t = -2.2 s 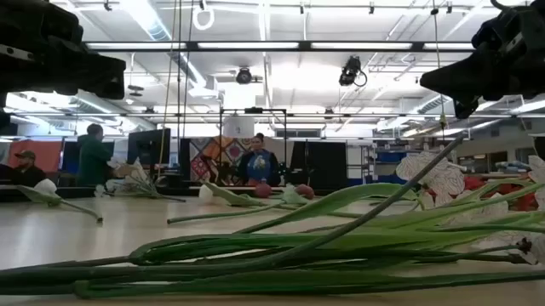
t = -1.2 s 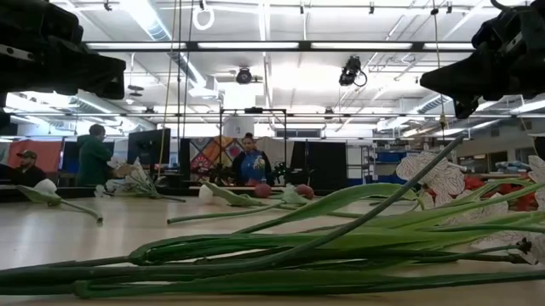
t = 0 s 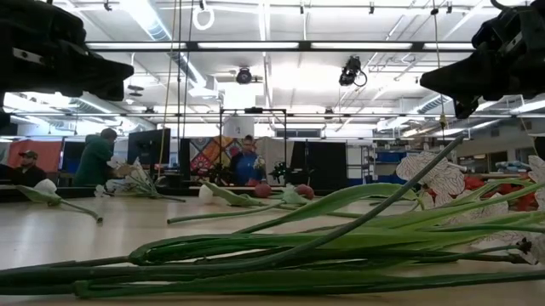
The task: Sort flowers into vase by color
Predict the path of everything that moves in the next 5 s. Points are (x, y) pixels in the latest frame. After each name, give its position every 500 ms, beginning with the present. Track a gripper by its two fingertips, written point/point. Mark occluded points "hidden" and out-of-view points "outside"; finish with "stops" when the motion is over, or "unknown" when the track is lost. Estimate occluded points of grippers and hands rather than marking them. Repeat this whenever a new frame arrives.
red flower with green stem: (498, 192) (498, 192) (498, 192) (498, 192) (498, 192) (498, 192) (459, 170) (409, 108) (369, 14) (379, 2) hidden
robot's left gripper: (130, 71)/(127, 70) (130, 71)/(127, 70) (136, 41)/(134, 40) (146, 39)/(145, 36) (153, 102)/(153, 98) (152, 100)/(152, 96) (153, 100)/(153, 97) (220, 59)/(220, 47) (333, 2)/outside outside outside
robot's right gripper: (421, 85)/(420, 88) (421, 81)/(419, 84) (404, 74)/(404, 76) (379, 101)/(380, 102) (451, 173)/(483, 174) (453, 201)/(508, 204) (471, 213)/(475, 213) (381, 112)/(383, 114) outside outside outside

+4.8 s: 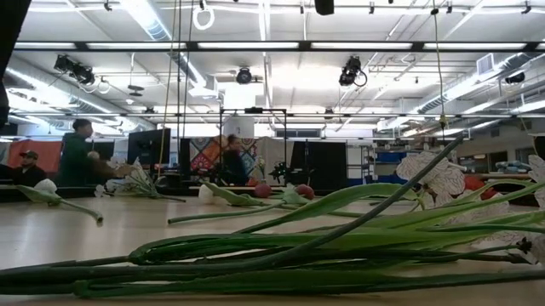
red flower with green stem: hidden (385, 2) (368, 4) hidden hidden hidden hidden hidden hidden hidden hidden
robot's left gripper: outside outside outside (346, 26)/outside (340, 36)/(354, 4) (339, 37)/(354, 5) (338, 38)/(353, 7) (338, 39)/(352, 10) (326, 59)/(341, 33) (265, 107)/(284, 88) (235, 176)/(261, 162)

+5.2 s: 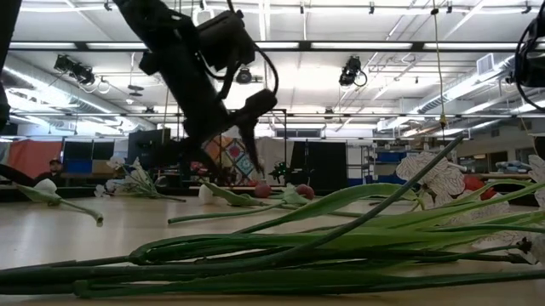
white tulip: (243, 201) (243, 201) (241, 203) (275, 140) (309, 76) (343, 13) (352, 8) (359, 4) hidden hidden hidden
pink tulip: (266, 205) (266, 205) (261, 205) (272, 205) (283, 205) (294, 206) stops
robot's left gripper: (232, 187)/(258, 172) (221, 209)/(243, 199) (219, 212)/(225, 210) (250, 176)/(252, 175) (293, 100)/(294, 99) outside outside outside outside outside outside

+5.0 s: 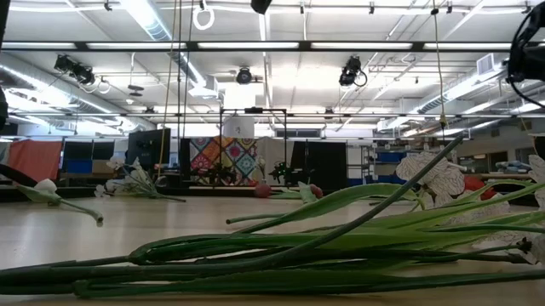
white tulip: (56, 200) (56, 200) (56, 200) (56, 200) (56, 200) (56, 200) (56, 200) (56, 200) (58, 200) (55, 201) (121, 136)
robot's left gripper: outside outside outside outside (280, 1)/outside (266, 33)/(277, 21) (205, 104)/(217, 99) (93, 159)/(115, 155) (45, 188)/(87, 183) (34, 212)/(68, 209) (120, 179)/(122, 178)

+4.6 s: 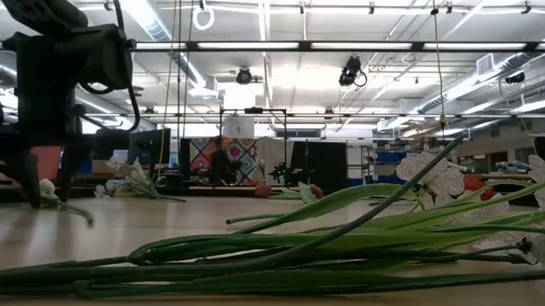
white tulip: (54, 201) (138, 119) (223, 37) (257, 4) (265, 4) (264, 4) (246, 3) hidden (362, 2) stops
robot's left gripper: (37, 210)/(62, 209) (163, 151)/(164, 150) outside outside outside outside outside outside outside outside outside

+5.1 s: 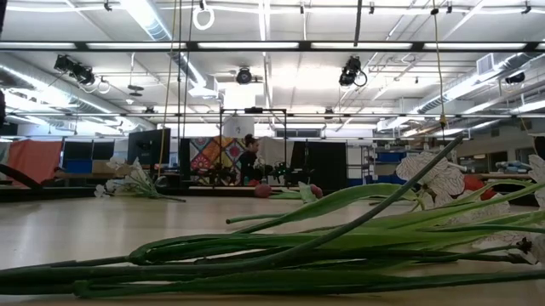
white tulip: (360, 3) (344, 7) (339, 13) hidden hidden hidden hidden hidden hidden hidden hidden

